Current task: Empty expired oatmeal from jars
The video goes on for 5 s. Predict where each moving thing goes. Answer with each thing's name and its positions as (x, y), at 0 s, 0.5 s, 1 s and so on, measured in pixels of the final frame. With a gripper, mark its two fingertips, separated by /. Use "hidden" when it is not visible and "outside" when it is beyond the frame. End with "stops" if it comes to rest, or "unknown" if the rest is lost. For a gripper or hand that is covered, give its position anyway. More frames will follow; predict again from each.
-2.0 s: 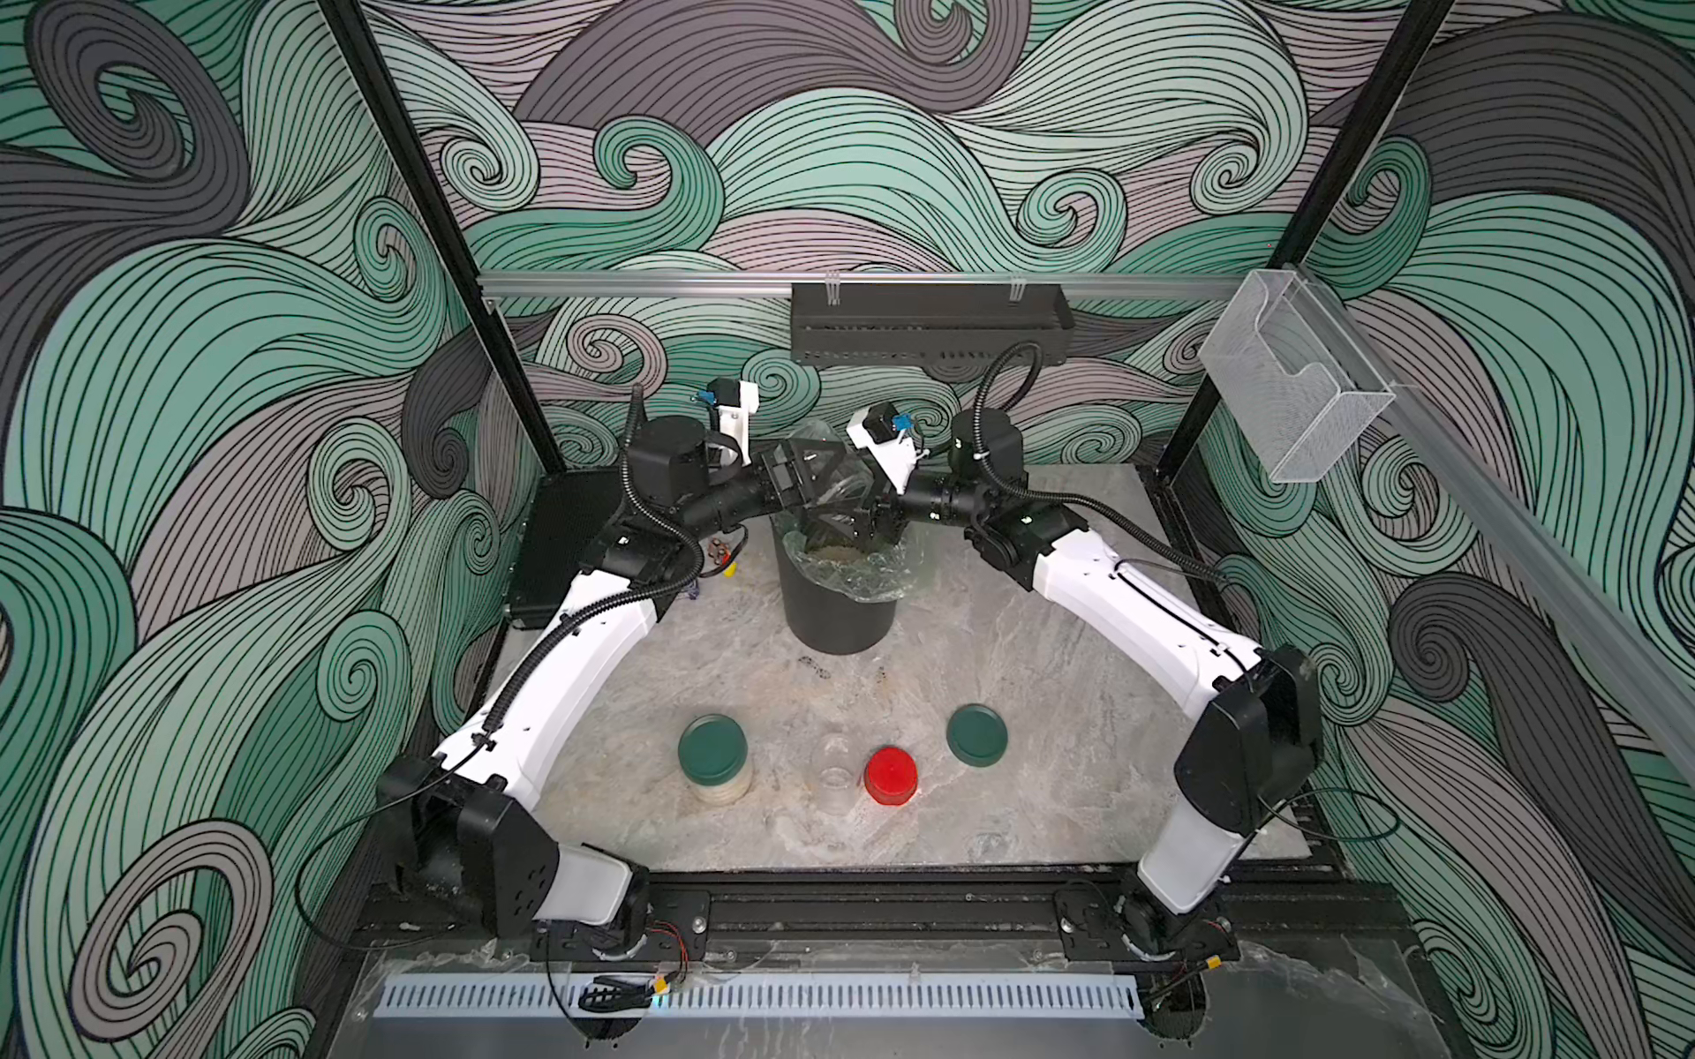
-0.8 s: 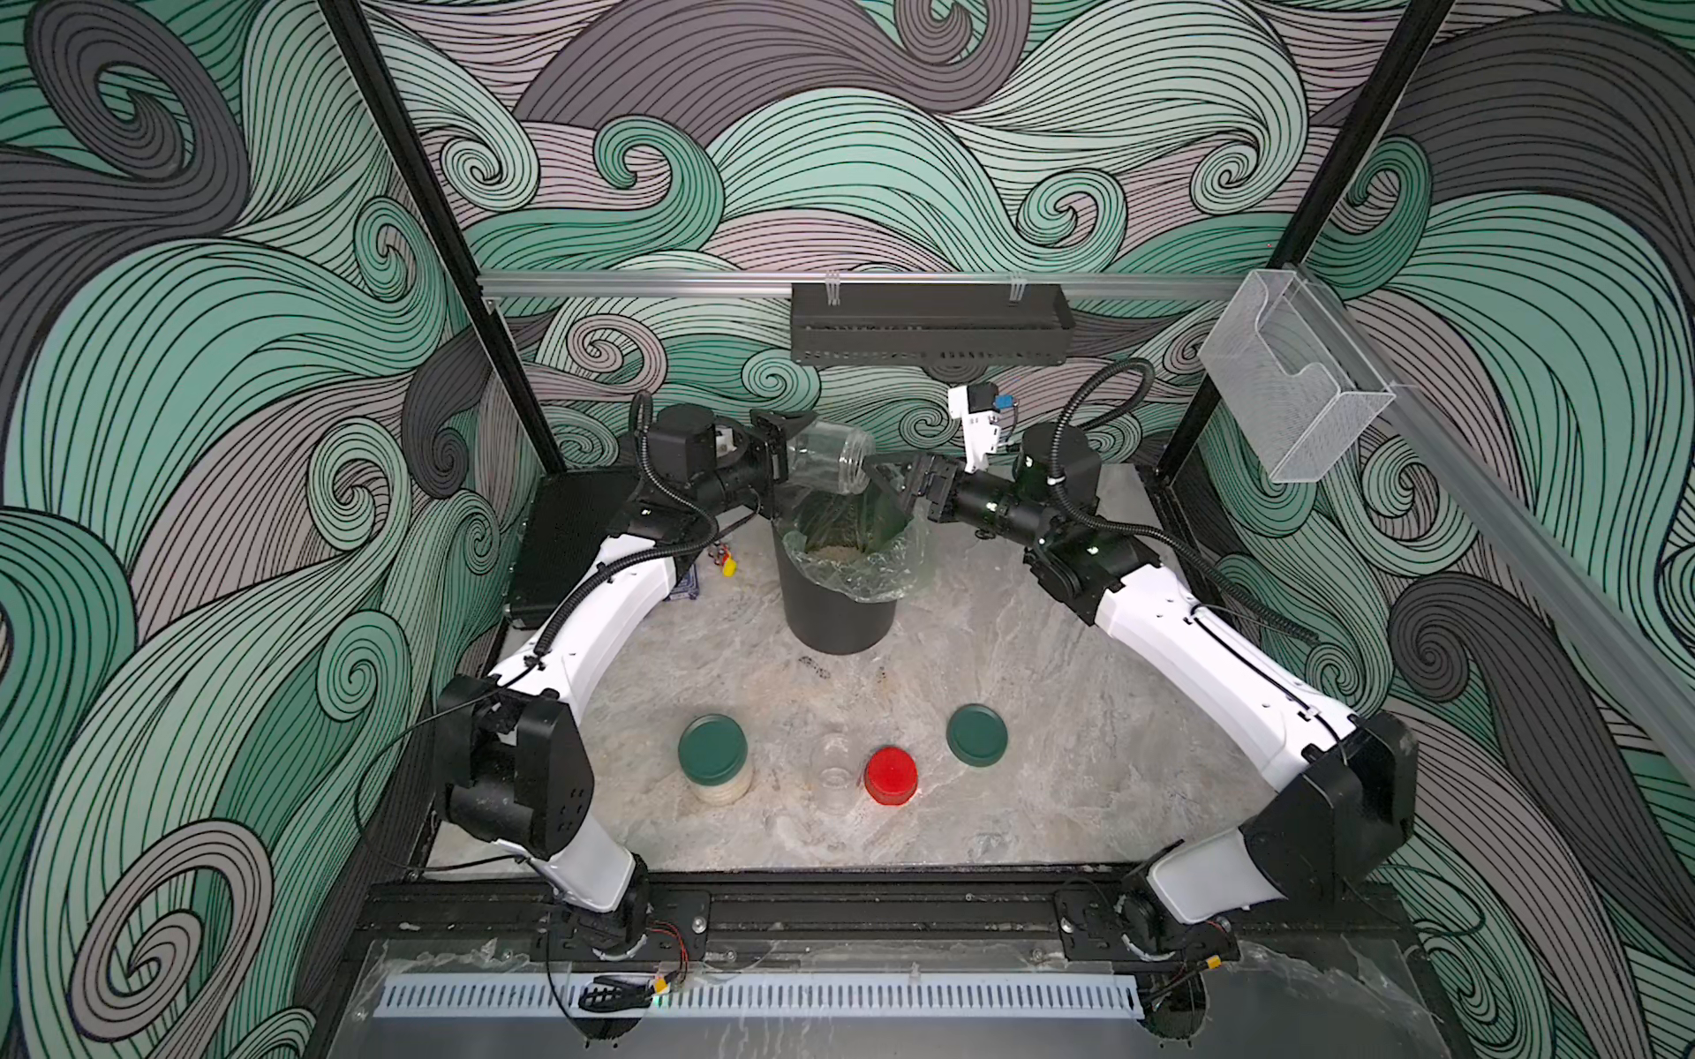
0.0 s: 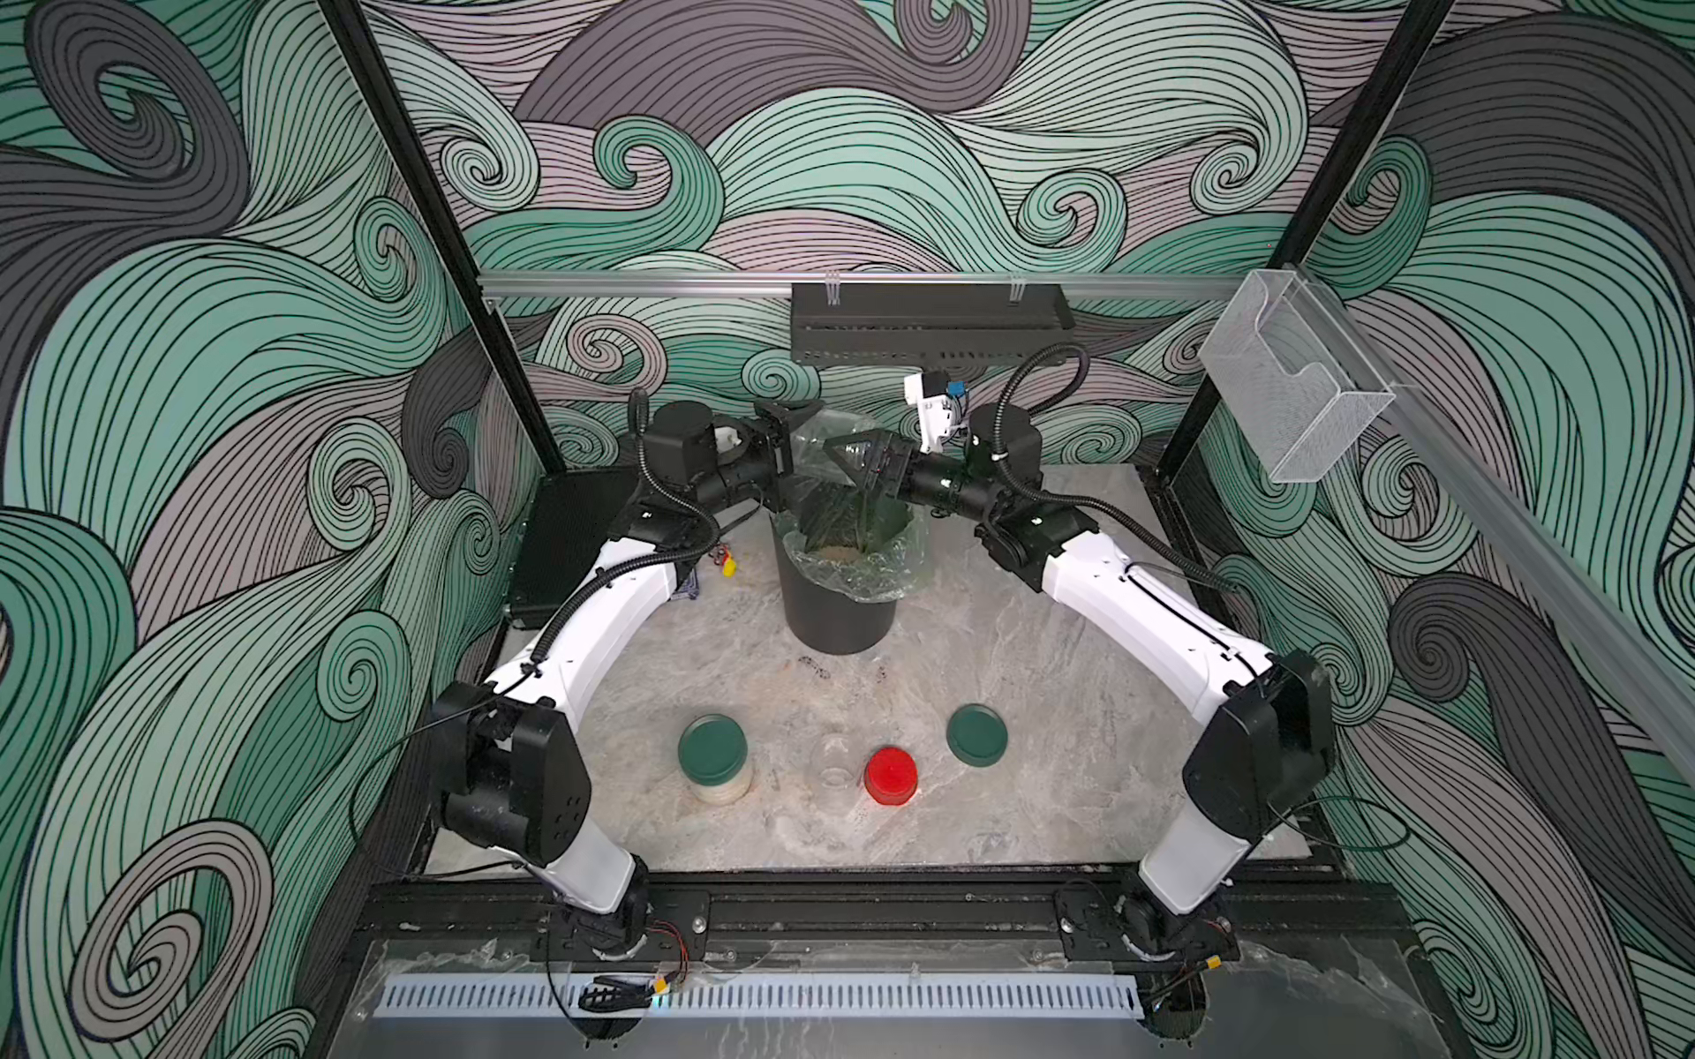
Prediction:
large clear glass jar: (834, 445) (837, 445) (863, 442) (957, 586) (972, 695) (935, 689) (922, 691) (929, 694) (967, 706) (985, 707) (985, 707)
green jar lid: (977, 733) (977, 733) (977, 733) (977, 733) (977, 733) (977, 733) (977, 733) (985, 738) (1023, 761) (1035, 770) (1035, 770)
robot's left gripper: (829, 469)/(825, 407) (831, 470)/(827, 409) (783, 479)/(801, 419) (724, 527)/(775, 492) (701, 609)/(763, 588) (695, 627)/(758, 607) (688, 630)/(753, 609) stops
robot's right gripper: (825, 445)/(858, 457) (816, 440)/(845, 451) (851, 437)/(882, 450) (961, 543)/(1011, 545) (956, 703)/(1013, 688) (915, 695)/(969, 673) (912, 704)/(963, 679) (918, 709)/(969, 684) (954, 731)/(1008, 708) stops

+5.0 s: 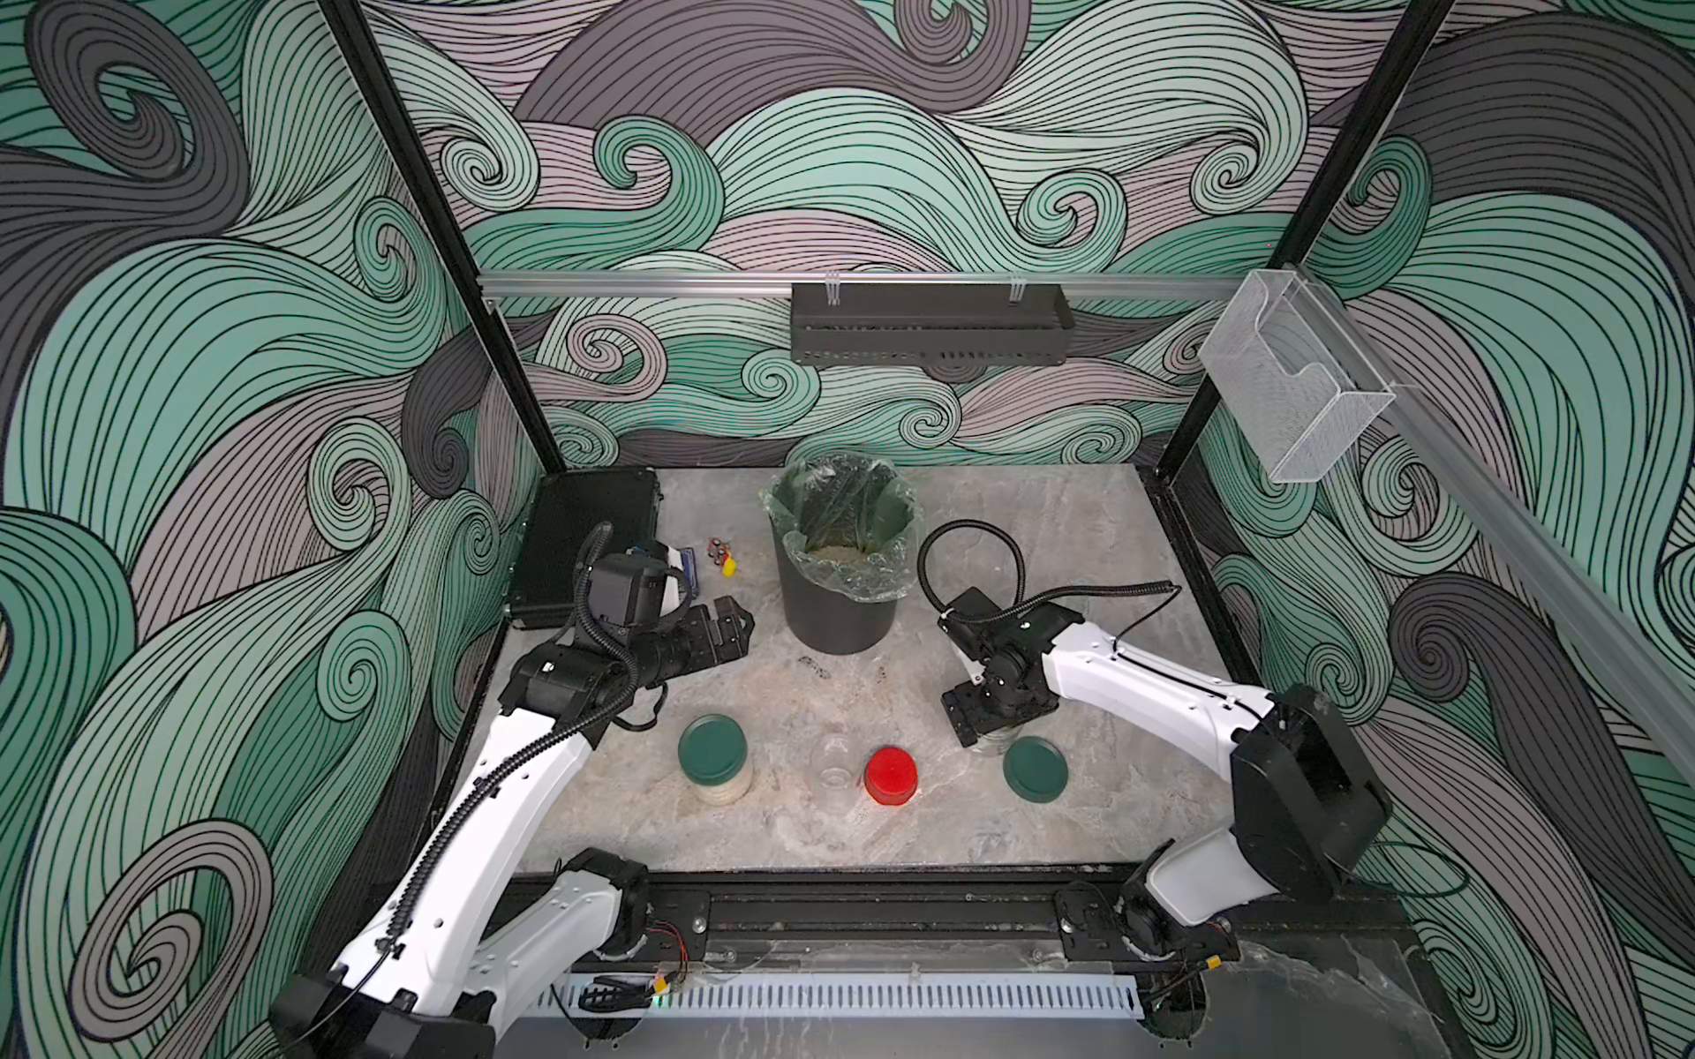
glass jar of oatmeal: (715, 762) (715, 762) (715, 762) (715, 762) (715, 762) hidden hidden (776, 680) (834, 657) (857, 643) (840, 647)
green jar lid: (710, 749) (710, 749) (710, 749) (710, 749) (710, 749) hidden hidden (784, 657) (848, 633) (879, 617) (864, 619)
robot's left gripper: (683, 642)/(750, 621) (685, 643)/(751, 622) (668, 669)/(732, 635) (616, 702)/(659, 641) (610, 708)/(644, 641) (615, 706)/(648, 639) (616, 704)/(648, 637) (636, 664)/(682, 614) (693, 635)/(756, 628) (776, 635)/(827, 686) (804, 627)/(847, 693)
robot's right gripper: (961, 731)/(1018, 709) (960, 717)/(1024, 693) (924, 692)/(981, 651) (755, 761)/(795, 690) (705, 791)/(739, 715) (695, 786)/(729, 715) (700, 783)/(732, 725) (736, 729)/(778, 682) (819, 659)/(865, 631) (858, 627)/(899, 611) (836, 633)/(869, 623)

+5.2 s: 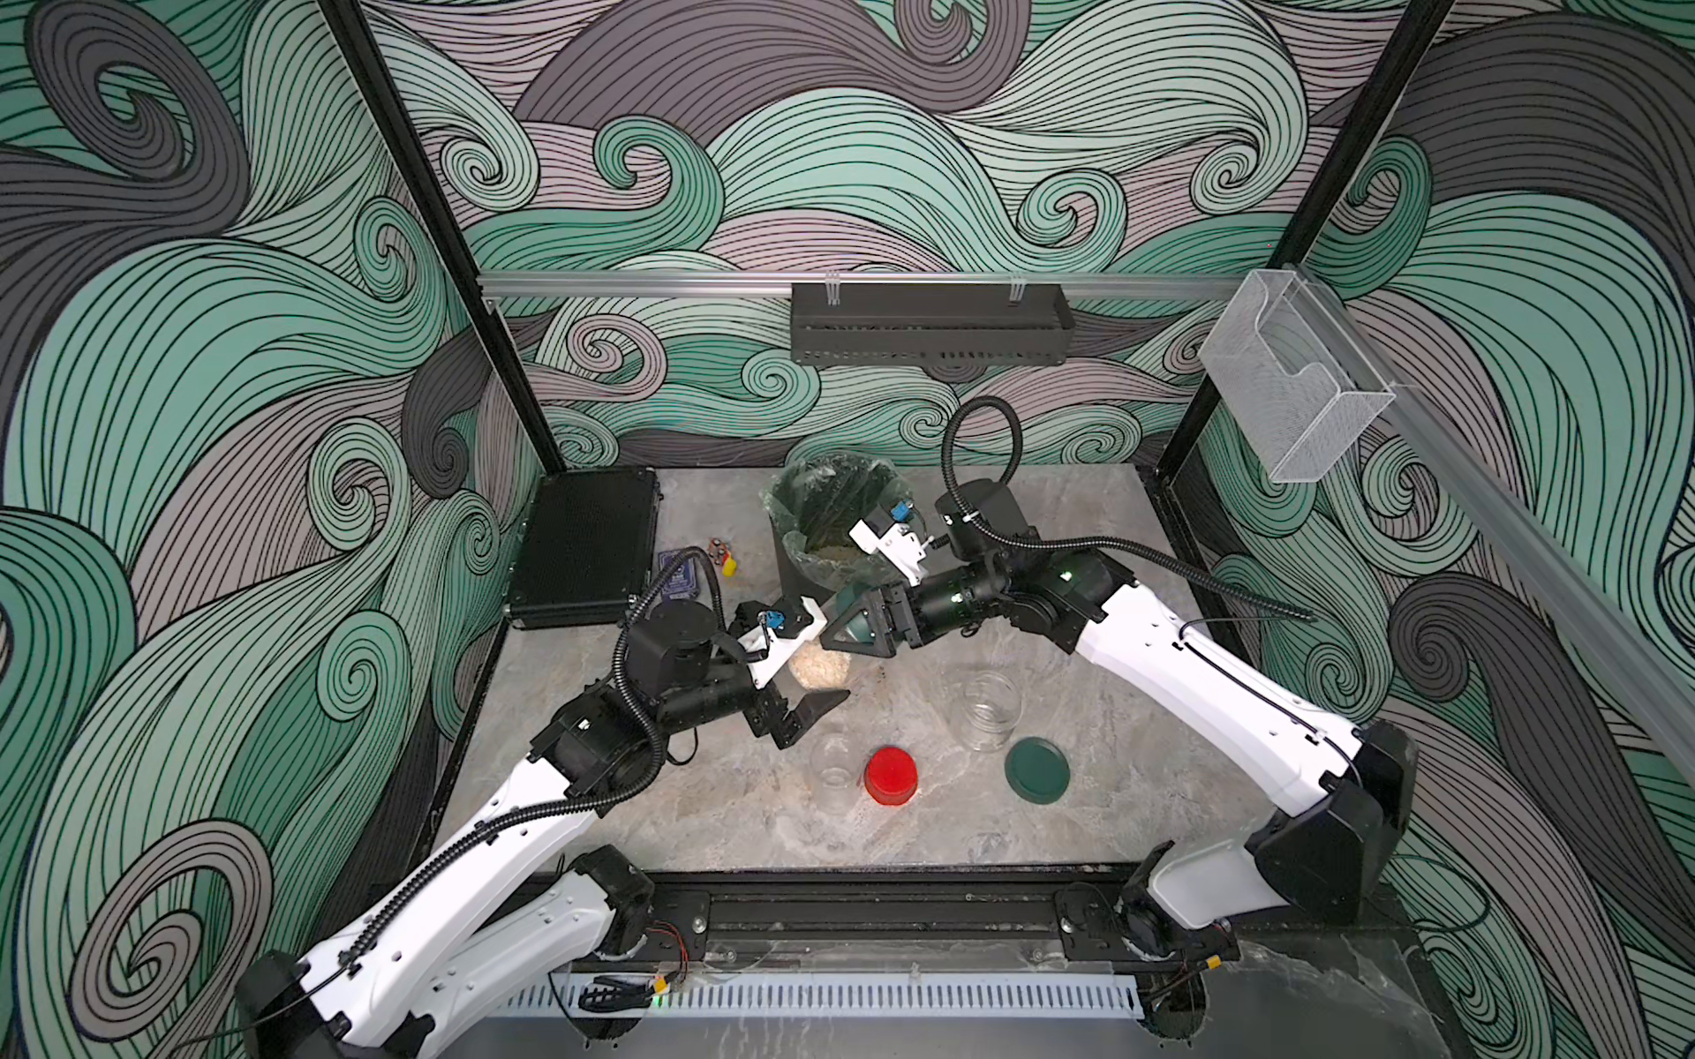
robot's right gripper: (824, 641)/(855, 631) (807, 643)/(836, 636) (805, 639)/(834, 632) (807, 638)/(837, 631) (836, 639)/(865, 634) (826, 629)/(855, 630) (819, 627)/(845, 626) (837, 651)/(838, 610) (853, 660)/(840, 593) (860, 600)/(901, 572) (832, 635)/(869, 616)

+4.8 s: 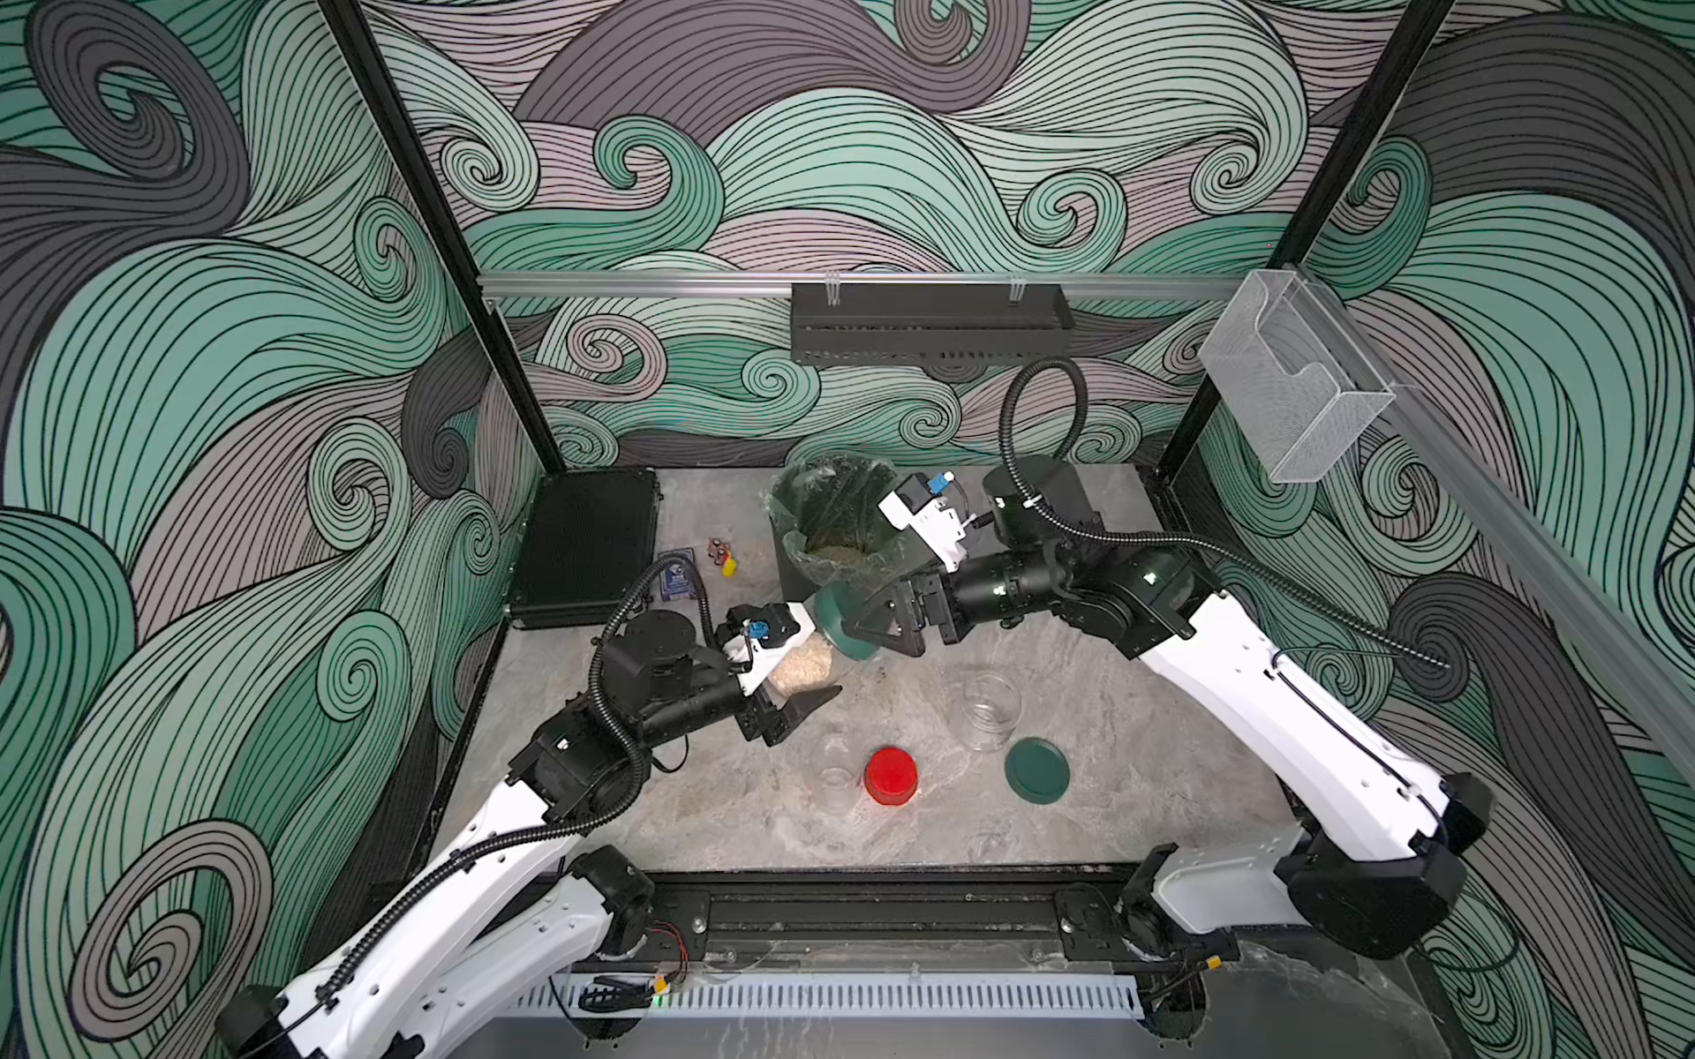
glass jar of oatmeal: (813, 651) (813, 651) (813, 651) (813, 651) (811, 649) (816, 653) (818, 649) (818, 639) (805, 628) (782, 621) (761, 627)
green jar lid: (845, 622) (845, 622) (847, 622) (844, 621) (843, 617) (852, 621) (863, 624) (879, 665) (847, 672) hidden hidden
red jar lid: (890, 773) (890, 773) (890, 773) (890, 773) (890, 773) (890, 773) (890, 773) (889, 797) (887, 845) stops
robot's left gripper: (800, 620)/(837, 685) (799, 623)/(836, 688) (800, 622)/(837, 686) (799, 620)/(837, 685) (799, 621)/(837, 686) (812, 624)/(845, 693) (816, 624)/(849, 692) (807, 619)/(844, 683) (788, 611)/(833, 667) (759, 605)/(813, 649) (734, 617)/(792, 655)
robot's right gripper: (844, 627)/(882, 605) (828, 634)/(866, 616) (842, 623)/(879, 609) (828, 626)/(858, 619) (829, 633)/(851, 607) (864, 655)/(847, 597) (869, 659)/(845, 586) (852, 583)/(865, 532) (907, 618)/(949, 608) (914, 736)/(948, 715) (901, 816)/(931, 787)

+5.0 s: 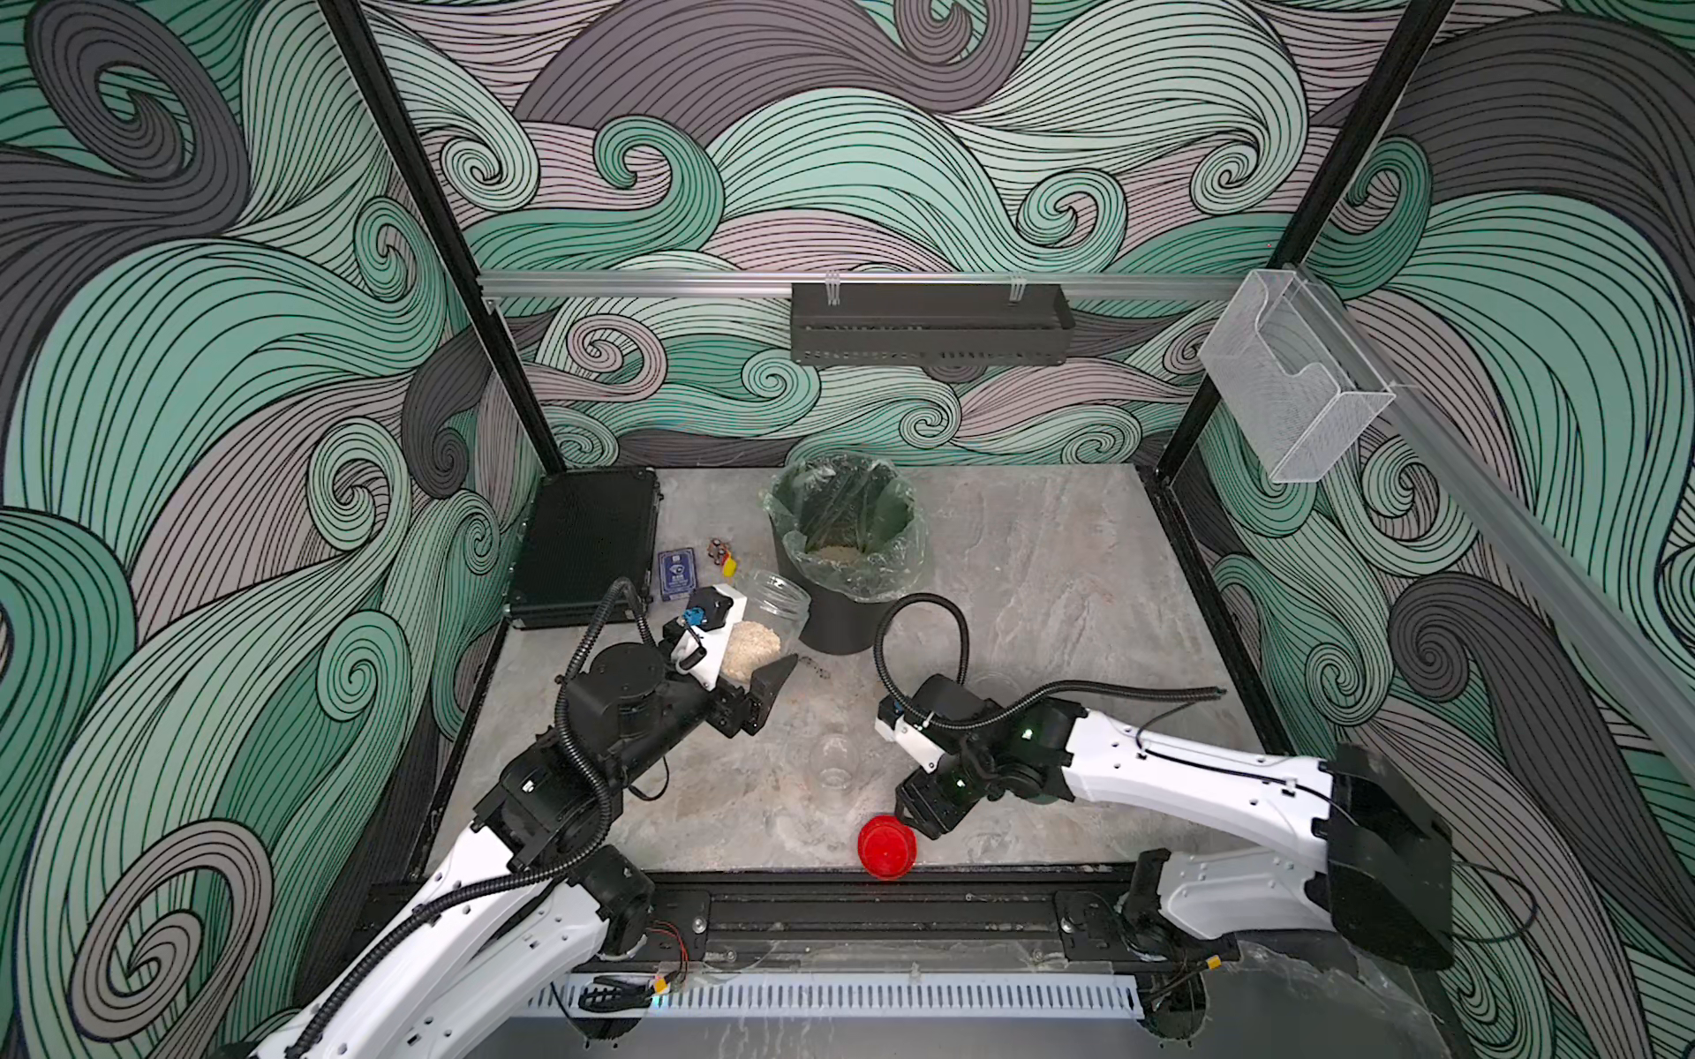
glass jar of oatmeal: (760, 627) (757, 625) (755, 625) (755, 625) (755, 625) (774, 629) (802, 630) (818, 620) (818, 617) (818, 609) (847, 548)
red jar lid: (887, 845) (887, 844) (890, 838) (902, 818) (910, 805) stops
robot's left gripper: (734, 617)/(792, 655) (729, 616)/(788, 653) (727, 616)/(786, 653) (726, 616)/(785, 653) (726, 616)/(785, 653) (747, 620)/(803, 660) (783, 615)/(831, 665) (801, 601)/(845, 655) (804, 601)/(847, 655) (799, 577)/(851, 641) (806, 534)/(865, 594)
robot's right gripper: (898, 819)/(928, 790) (894, 835)/(923, 806) (903, 823)/(917, 810) (922, 796)/(932, 787) (920, 777)/(941, 762) (899, 736)/(933, 707) (840, 657)/(873, 623) (806, 601)/(833, 593) (799, 602)/(824, 594) (805, 589)/(832, 589) (842, 514)/(864, 532)

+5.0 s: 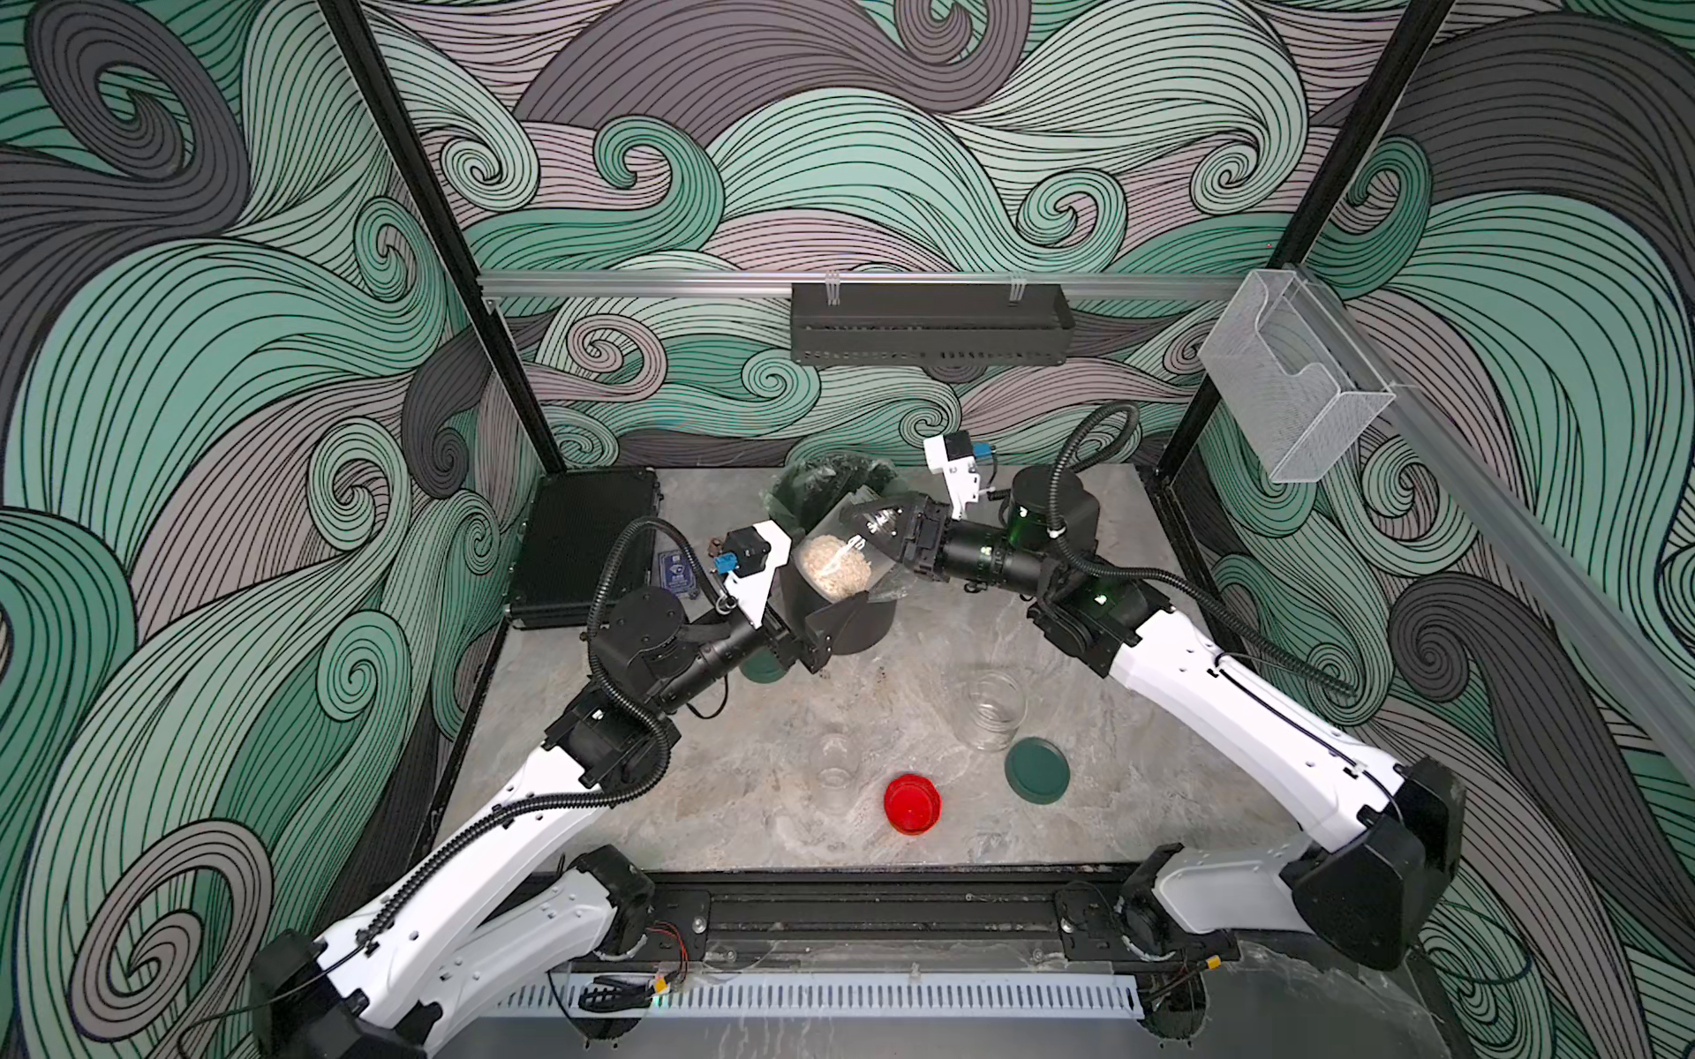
glass jar of oatmeal: (847, 548) (844, 531) (842, 524) (840, 519) (837, 519) (835, 517) (831, 514) (821, 507) (819, 498) stops
robot's left gripper: (806, 534)/(865, 594) (812, 510)/(874, 570) (819, 496)/(880, 563) (815, 492)/(872, 551) (810, 487)/(874, 552) (808, 488)/(866, 545) (799, 481)/(860, 532) (783, 479)/(848, 519) (782, 489)/(846, 524) (785, 470)/(851, 500) (772, 477)/(837, 498)
robot's right gripper: (842, 514)/(864, 532) (844, 486)/(856, 513) (845, 477)/(852, 505) (838, 475)/(842, 504) (833, 474)/(837, 504) (831, 474)/(834, 505) (827, 469)/(829, 503) (829, 470)/(831, 509) (861, 487)/(864, 523) (896, 509)/(909, 539) (904, 513)/(923, 534)

